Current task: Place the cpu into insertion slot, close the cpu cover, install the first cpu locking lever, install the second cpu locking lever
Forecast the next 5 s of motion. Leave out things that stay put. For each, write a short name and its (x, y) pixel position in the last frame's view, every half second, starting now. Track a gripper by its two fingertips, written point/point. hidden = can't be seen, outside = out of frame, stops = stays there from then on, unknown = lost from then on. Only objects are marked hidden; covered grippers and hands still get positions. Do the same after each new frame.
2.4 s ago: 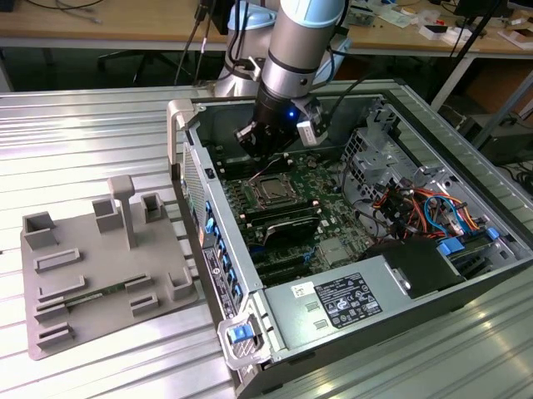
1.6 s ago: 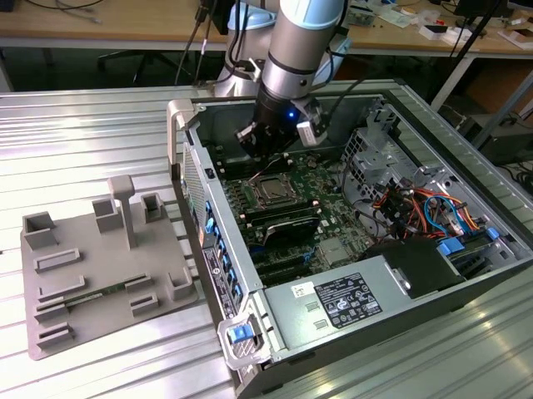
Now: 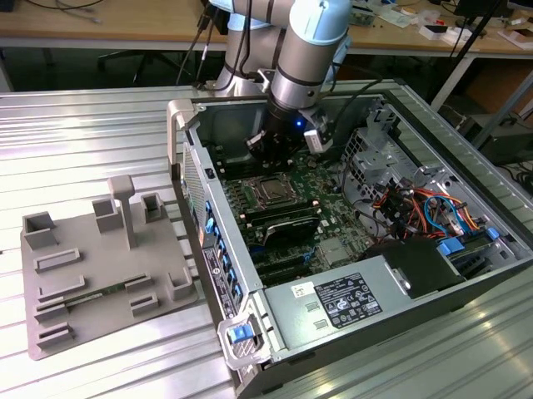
gripper: (269, 170)/(269, 170) (270, 170)/(270, 170) (271, 170)/(270, 170) (273, 170)/(273, 170) (276, 170)/(275, 170) (277, 170)/(277, 170) (277, 170)/(277, 170) (278, 167)/(278, 167) (281, 169)/(280, 169) (286, 175)/(285, 175) (288, 175)/(287, 175)

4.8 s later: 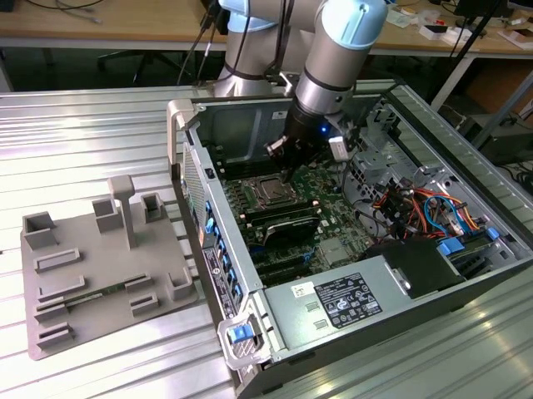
gripper: (287, 175)/(287, 176) (288, 173)/(288, 173) (289, 168)/(288, 168) (289, 165)/(288, 165) (289, 165)/(288, 165) (289, 165)/(288, 165) (289, 166)/(289, 166) (291, 168)/(290, 168) (292, 169)/(291, 169) (293, 171)/(292, 172) (294, 174)/(294, 174)

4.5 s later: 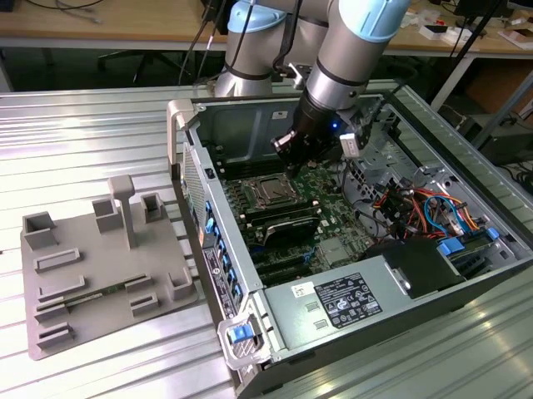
gripper: (293, 171)/(292, 172) (294, 174)/(294, 174) (296, 176)/(295, 176) (296, 177)/(296, 177) (297, 179)/(297, 179) (298, 181)/(298, 181) (300, 184)/(300, 184) (302, 185)/(302, 185) (302, 186)/(302, 186) (304, 188)/(303, 188) (305, 191)/(305, 191)

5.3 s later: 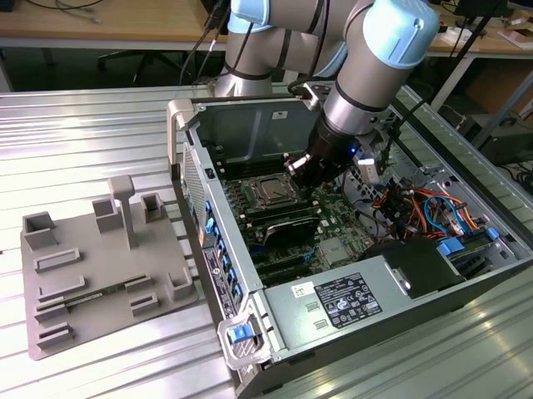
gripper: (305, 192)/(305, 192) (304, 195)/(304, 196) (302, 195)/(302, 195) (301, 195)/(300, 196) (299, 197)/(299, 197) (295, 199)/(295, 199) (291, 200)/(291, 200) (288, 201)/(288, 201) (286, 202)/(286, 202) stops

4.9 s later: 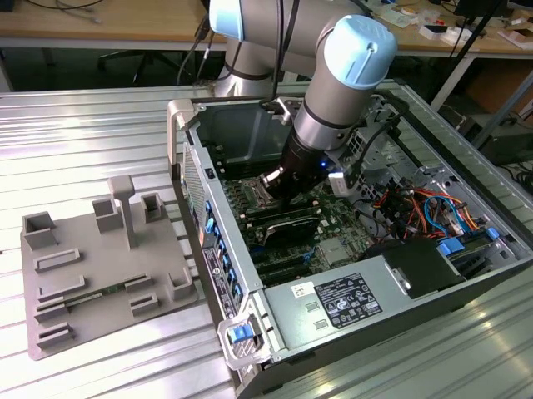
gripper: (284, 202)/(284, 202) (282, 203)/(282, 203) (281, 203)/(280, 203) (280, 203)/(279, 203) (275, 204)/(275, 204) (271, 205)/(271, 205) (269, 205)/(269, 206) (267, 206)/(266, 206) (263, 205)/(262, 205) stops

